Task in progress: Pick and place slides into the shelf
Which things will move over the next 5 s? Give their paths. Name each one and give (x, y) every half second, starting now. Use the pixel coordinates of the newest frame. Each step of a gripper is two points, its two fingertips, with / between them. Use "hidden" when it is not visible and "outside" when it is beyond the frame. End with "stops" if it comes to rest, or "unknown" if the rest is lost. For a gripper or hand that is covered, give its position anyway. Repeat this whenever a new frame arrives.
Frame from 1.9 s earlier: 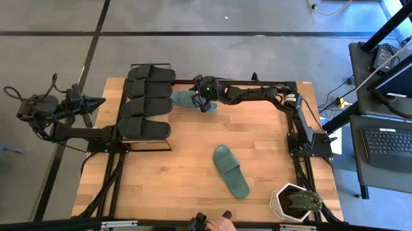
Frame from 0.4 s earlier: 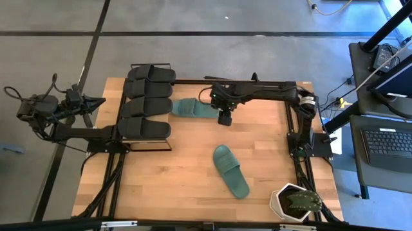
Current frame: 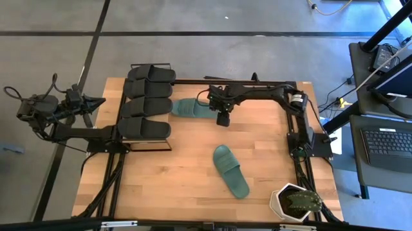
green slide sandal: (195, 108) (182, 107) stops
robot's left gripper: (107, 100)/(107, 100) (107, 100)/(107, 100) (106, 100)/(106, 100) (105, 96)/(105, 96) (134, 90)/(134, 90) (177, 82)/(177, 82) (192, 74)/(192, 74) (198, 86)/(198, 86) (199, 94)/(199, 94) (206, 97)/(206, 97) (203, 104)/(203, 104)
robot's right gripper: (221, 117)/(222, 112) (206, 114)/(207, 108) (200, 111)/(201, 105) (192, 100)/(193, 94) (203, 94)/(205, 87) (218, 95)/(220, 89) (229, 102)/(231, 97) (229, 104)/(232, 98) (230, 106)/(232, 101) stops

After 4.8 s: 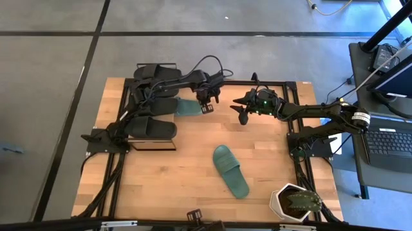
green slide sandal: (180, 107) (177, 107) (175, 107) (170, 107) (165, 107) stops
robot's left gripper: (206, 102)/(206, 102) (205, 104)/(205, 104) (201, 107)/(201, 107) (196, 108)/(196, 108) (190, 106)/(190, 106) (189, 107)/(189, 107) (193, 101)/(193, 101) (180, 88)/(180, 88) (153, 104)/(153, 104) (149, 109)/(149, 109) (147, 116)/(147, 116)
robot's right gripper: (230, 106)/(233, 101) (230, 106)/(233, 101) (230, 106)/(233, 101) (230, 106)/(233, 101) (230, 107)/(233, 102) (231, 107)/(233, 103) (231, 107)/(233, 103) (231, 108)/(234, 103) (230, 105)/(232, 100) (229, 105)/(231, 99) (221, 113)/(222, 106)

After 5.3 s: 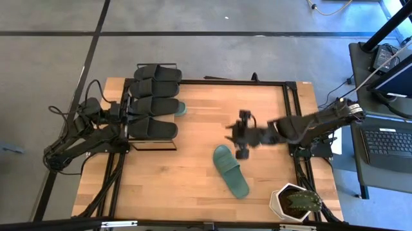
green slide sandal: (231, 171) (231, 171) (231, 171) (231, 171) (231, 171) (231, 171) (231, 171) (230, 169) (228, 166) (222, 149) (212, 130)
robot's right gripper: (225, 135)/(225, 127) (225, 162)/(225, 154) (230, 168)/(229, 161) (233, 172)/(232, 164) (233, 172)/(232, 165) (232, 173)/(232, 166) (231, 168)/(230, 161) (230, 165)/(229, 159) (230, 162)/(230, 161) (224, 140)/(224, 140) (208, 120)/(208, 120)

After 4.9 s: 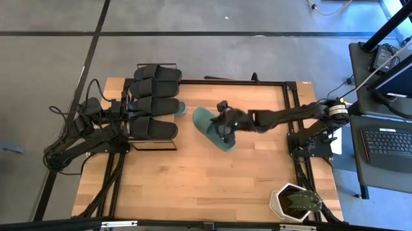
green slide sandal: (214, 129) (205, 133) (197, 133) (192, 131) stops
robot's left gripper: (148, 111)/(148, 111) (148, 111)/(148, 111) (148, 111)/(148, 111) (148, 111)/(148, 111) (148, 111)/(148, 111) (148, 111)/(148, 111) (157, 105)/(157, 105) (183, 100)/(183, 100) (208, 123)/(208, 123) (213, 134)/(213, 134) (211, 143)/(211, 143)
robot's right gripper: (211, 122)/(211, 121) (203, 127)/(202, 127) (191, 127)/(191, 127) (186, 128)/(186, 127) (188, 129)/(184, 125) (196, 127)/(191, 118) (220, 135)/(216, 127) (230, 134)/(228, 124) (236, 136)/(234, 127) stops

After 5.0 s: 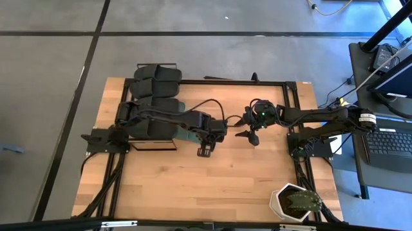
green slide sandal: (191, 131) (191, 131) (191, 131) (189, 131) (180, 130) (168, 130) (162, 130) stops
robot's left gripper: (211, 143)/(211, 143) (218, 147)/(218, 147) (221, 141)/(221, 141) (218, 139)/(218, 139) (207, 134)/(207, 134) (194, 130)/(194, 130) (188, 129)/(188, 129) (186, 129)/(186, 129) (201, 116)/(201, 116) (179, 96)/(179, 96) (154, 105)/(154, 105)
robot's right gripper: (235, 135)/(234, 126) (235, 135)/(234, 126) (235, 136)/(234, 126) (235, 136)/(235, 126) (235, 135)/(234, 126) (235, 135)/(234, 126) (236, 136)/(235, 127) (236, 136)/(235, 127) (236, 136)/(235, 127) (231, 132)/(230, 122) (232, 120)/(231, 110)

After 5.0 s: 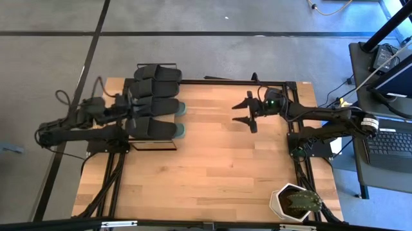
robot's left gripper: (154, 105)/(154, 105) (145, 107)/(145, 107) (149, 109)/(149, 109) (153, 112)/(153, 112) (153, 112)/(153, 112) (153, 112)/(153, 112) (153, 112)/(153, 112) (144, 95)/(144, 95) (129, 80)/(129, 80) (117, 74)/(117, 74) (127, 79)/(127, 79)
robot's right gripper: (232, 120)/(231, 110) (235, 110)/(235, 100) (249, 113)/(250, 103) (254, 114)/(253, 105) (259, 103)/(261, 95) (261, 103)/(265, 96) (263, 107)/(267, 99) (262, 108)/(266, 101) stops

